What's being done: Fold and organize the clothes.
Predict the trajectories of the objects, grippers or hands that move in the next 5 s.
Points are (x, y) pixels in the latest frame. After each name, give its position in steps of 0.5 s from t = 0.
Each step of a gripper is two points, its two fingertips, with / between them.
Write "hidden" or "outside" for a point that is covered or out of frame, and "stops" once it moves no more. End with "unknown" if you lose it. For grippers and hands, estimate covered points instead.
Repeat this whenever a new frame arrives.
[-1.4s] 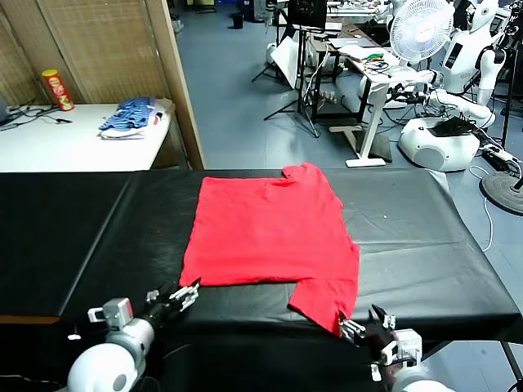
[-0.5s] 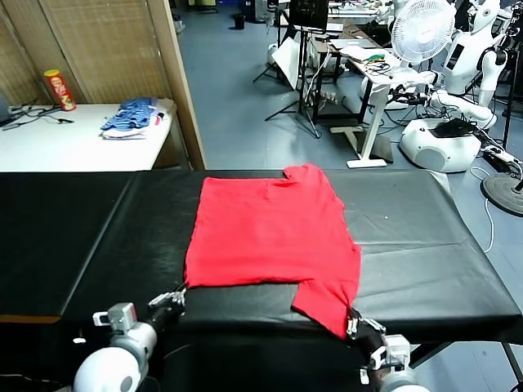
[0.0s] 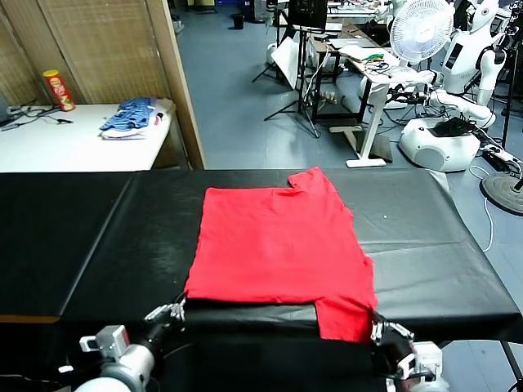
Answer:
red t-shirt: (285, 249) (281, 240) (276, 230) (275, 227) (276, 227) (277, 232) (278, 248) stops
robot's left gripper: (188, 290)/(191, 289) (193, 253)/(195, 253) (190, 234)/(192, 234) (175, 250)/(201, 249) (181, 270)/(206, 268) (186, 274)/(188, 274) (180, 296)/(183, 296) (159, 289)/(192, 290) (176, 223)/(205, 222) (189, 203)/(213, 201) (196, 205)/(217, 203)
robot's right gripper: (370, 284)/(367, 284) (361, 237)/(359, 238) (348, 229)/(342, 230) (372, 249)/(342, 255) (361, 264)/(350, 265) (365, 278)/(363, 278) (372, 289)/(359, 291) (392, 250)/(359, 256) (365, 194)/(337, 198) (345, 192)/(320, 193) (339, 199)/(323, 199)

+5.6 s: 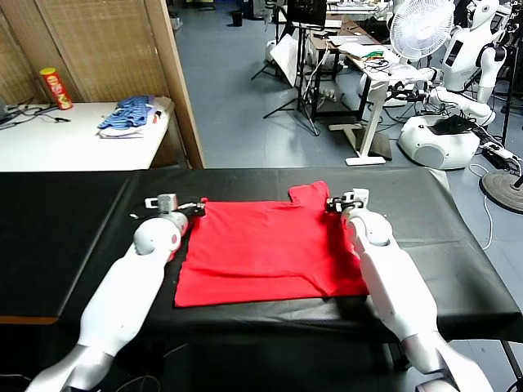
red t-shirt: (274, 250) (270, 253) (269, 263) (272, 270) (272, 270) (272, 270) (267, 262) (265, 261) (265, 261) (265, 261) (210, 259)
robot's left gripper: (204, 202)/(206, 202) (194, 199)/(196, 199) (188, 230)/(191, 230) (189, 265)/(192, 266) (178, 252)/(208, 254) (187, 252)/(207, 251) (191, 236)/(193, 236) (170, 234)/(192, 235) (164, 258)/(193, 255) (185, 265)/(188, 265) (133, 252)/(136, 252)
robot's right gripper: (329, 191)/(327, 191) (345, 200)/(343, 200) (352, 234)/(350, 234) (355, 248)/(348, 249) (373, 225)/(344, 227) (354, 231)/(337, 232) (338, 224)/(336, 224) (366, 223)/(341, 225) (371, 222)/(341, 224) stops

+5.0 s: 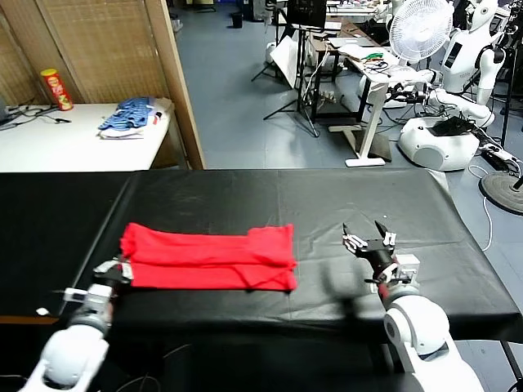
red t-shirt: (210, 259) (224, 257) (235, 256) (237, 256) (239, 257) (241, 258) (241, 258) (241, 258) (238, 258) (194, 254) (159, 250)
robot's left gripper: (133, 252)/(136, 252) (174, 240)/(177, 240) (236, 236)/(239, 236) (254, 238)/(257, 238) (248, 234)/(272, 228) (192, 249)/(219, 244) (178, 253)/(205, 246) (190, 258)/(211, 247) (197, 256)/(201, 254) (160, 249)/(163, 249) (98, 217)/(101, 218)
robot's right gripper: (374, 221)/(342, 222) (380, 227)/(348, 228) (383, 230)/(350, 231) (377, 231)/(345, 232) (344, 228)/(314, 233) (278, 231)/(251, 245) (282, 233)/(256, 247) (314, 217)/(284, 222) (330, 215)/(298, 218) (354, 227)/(322, 230) (352, 228)/(319, 231)

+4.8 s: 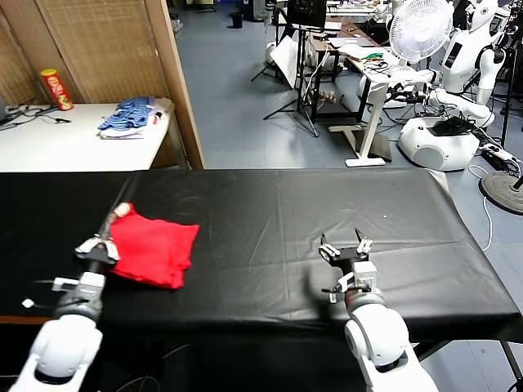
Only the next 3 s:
red t-shirt: (150, 248) (172, 253) (194, 257) (211, 261) (228, 257) (242, 255) (242, 255)
robot's left gripper: (118, 231)/(121, 232) (138, 221)/(142, 222) (230, 243)/(234, 243) (237, 230)/(270, 237) (212, 231)/(247, 238) (194, 243)/(229, 247) (181, 263)/(215, 266)
robot's right gripper: (355, 228)/(322, 231) (348, 232)/(316, 236) (340, 235)/(308, 240) (300, 256)/(272, 262) (266, 263)/(249, 266) (296, 246)/(282, 250) (338, 265)/(304, 271)

